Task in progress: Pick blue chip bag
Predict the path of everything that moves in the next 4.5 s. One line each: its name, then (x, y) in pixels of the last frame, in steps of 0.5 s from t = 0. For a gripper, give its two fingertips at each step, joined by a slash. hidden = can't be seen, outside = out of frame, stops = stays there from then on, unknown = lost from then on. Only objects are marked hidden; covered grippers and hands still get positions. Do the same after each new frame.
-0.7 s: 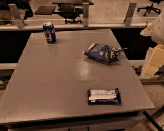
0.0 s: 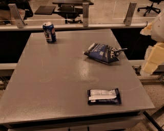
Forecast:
blue chip bag: (104, 53) (104, 53) (104, 53) (104, 53) (104, 53) (103, 53) (101, 52) (102, 48) (102, 44) (103, 36)
robot gripper: (144, 75)/(143, 66) (135, 70)/(134, 62) (125, 67)/(125, 59) (117, 66)/(118, 57) (112, 66)/(113, 56) (110, 62)/(111, 54) (108, 57)/(109, 52) (109, 51)/(110, 46) (109, 45)/(110, 40) (111, 37)/(111, 33)

